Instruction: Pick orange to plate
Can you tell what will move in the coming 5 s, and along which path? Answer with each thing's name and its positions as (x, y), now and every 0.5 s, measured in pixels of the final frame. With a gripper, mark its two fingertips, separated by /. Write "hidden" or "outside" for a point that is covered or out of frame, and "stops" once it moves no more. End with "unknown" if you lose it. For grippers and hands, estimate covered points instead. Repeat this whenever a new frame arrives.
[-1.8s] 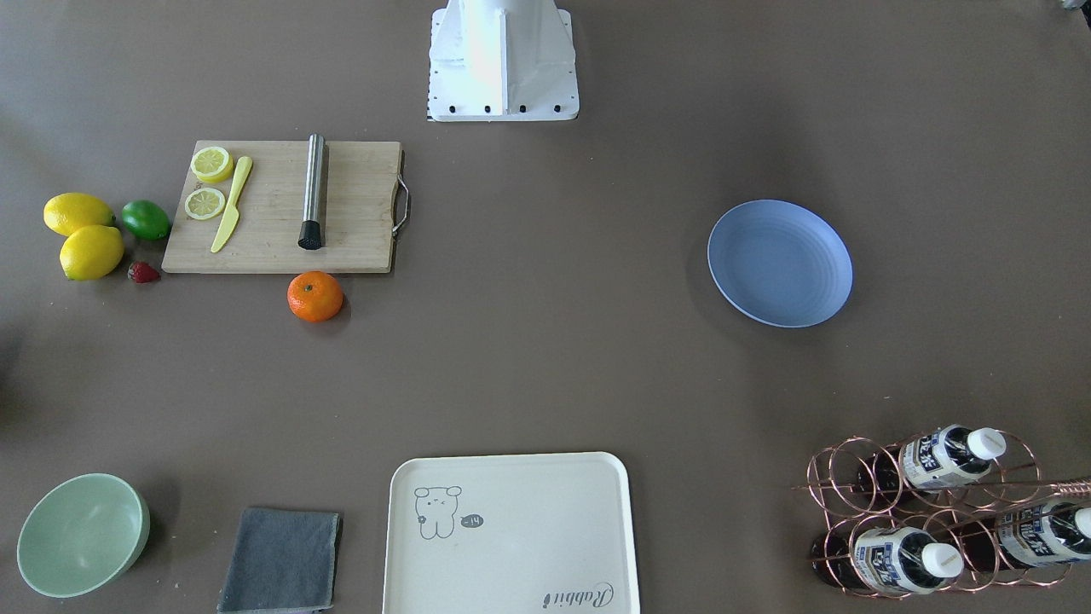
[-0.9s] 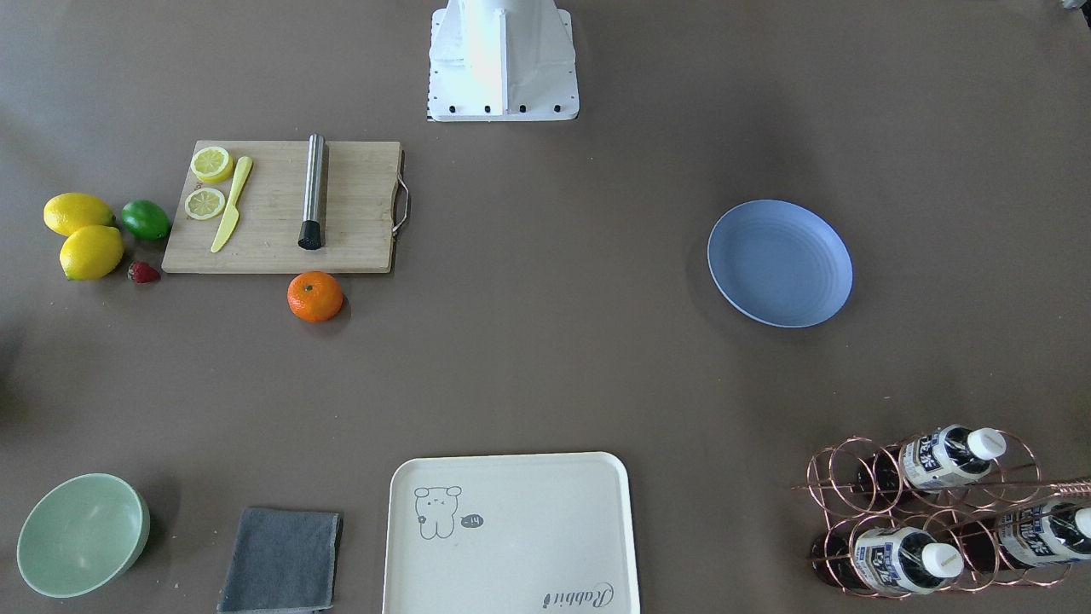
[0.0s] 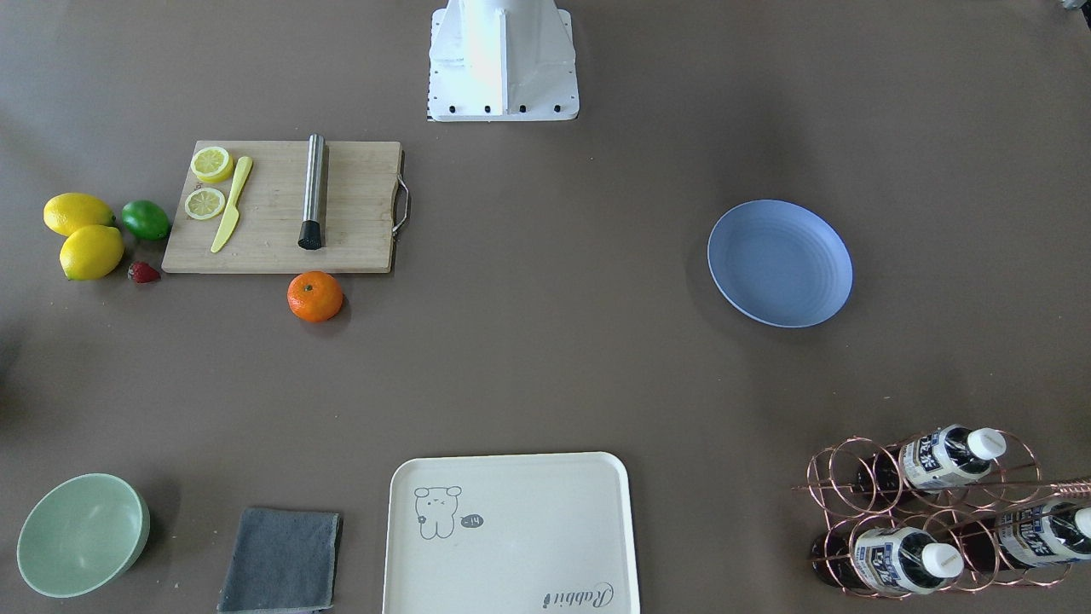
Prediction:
blue plate: (779, 263) (779, 263) (779, 263) (779, 263) (779, 263) (779, 263) (779, 263) (779, 263) (779, 263) (723, 282) (659, 303)
robot's left gripper: outside outside outside outside outside (1016, 217)/(960, 215) (890, 257)/(841, 256) (861, 276)/(816, 274) (856, 280)/(826, 279) (801, 285)/(797, 285) (715, 288)/(712, 288)
robot's right gripper: outside outside outside outside outside outside (94, 271)/(36, 292) (196, 282)/(139, 301) (241, 277)/(185, 298) (294, 271)/(239, 291) (333, 270)/(279, 289)

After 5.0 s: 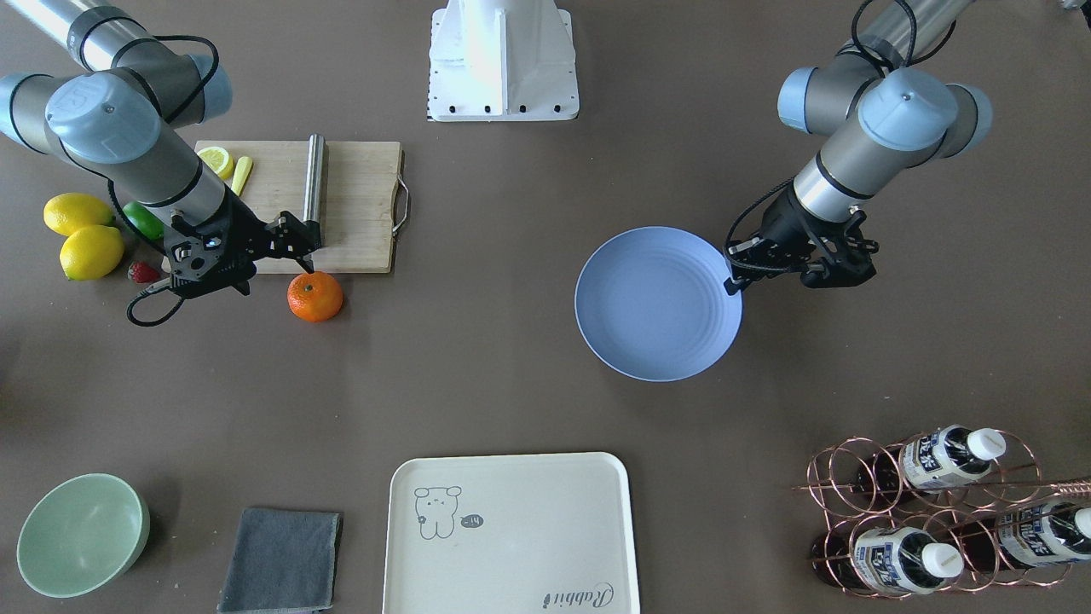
orange: (315, 297) (314, 298) (318, 296) (378, 267) (453, 247) (508, 242) stops
blue plate: (658, 304) (584, 281) (517, 261) (509, 259) stops
robot's left gripper: (713, 288)/(710, 288) (620, 263)/(618, 263) (581, 244)/(578, 244) (599, 245)/(569, 245) (707, 277)/(655, 274) (770, 286)/(716, 283) (774, 287)/(720, 284) (784, 288)/(730, 287) (882, 279)/(819, 279) (1088, 259)/(1009, 255) outside
robot's right gripper: (334, 270)/(279, 289) (351, 282)/(300, 297) (353, 289)/(308, 301) (390, 269)/(342, 280) (494, 226)/(447, 235) (541, 240)/(498, 248) (538, 245)/(495, 253) (528, 245)/(472, 254) (389, 276)/(325, 288) (146, 288)/(74, 309) outside

